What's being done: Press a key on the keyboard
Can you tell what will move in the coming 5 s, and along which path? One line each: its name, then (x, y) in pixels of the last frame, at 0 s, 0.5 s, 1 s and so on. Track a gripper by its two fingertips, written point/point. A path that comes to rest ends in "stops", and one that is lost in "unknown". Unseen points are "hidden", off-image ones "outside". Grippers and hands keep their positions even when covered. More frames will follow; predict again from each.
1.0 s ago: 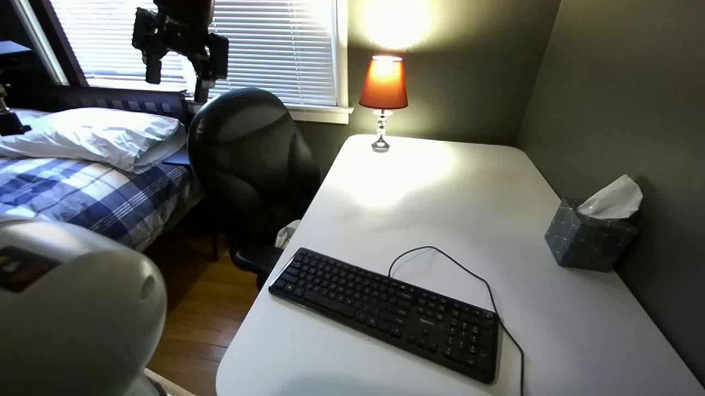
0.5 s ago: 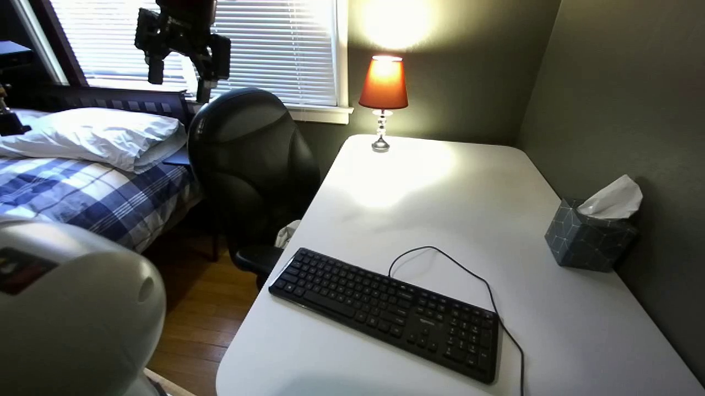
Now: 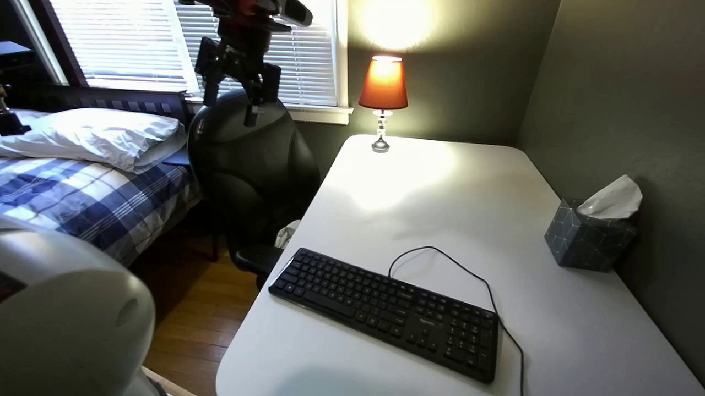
gripper: (250, 126)/(213, 108) (300, 149)/(257, 140) (302, 151)/(259, 142) (315, 171)/(270, 167) (325, 207)/(280, 200) (330, 215)/(286, 207) (329, 232)/(292, 224) (322, 249)/(310, 246) (323, 261)/(322, 261) (328, 266)/(327, 266) (329, 268)/(329, 268)

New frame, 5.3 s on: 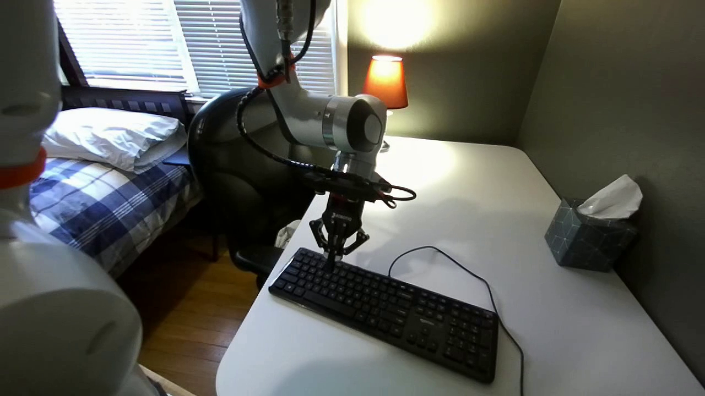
gripper: (331, 272)/(331, 272) (334, 274)/(334, 273) (335, 276)/(335, 276) (336, 278)/(335, 277) (336, 280)/(336, 280) (336, 280)/(336, 280) (337, 280)/(336, 280) (336, 279)/(336, 279) (338, 274)/(337, 274) (350, 271)/(328, 265) (361, 261)/(323, 250)

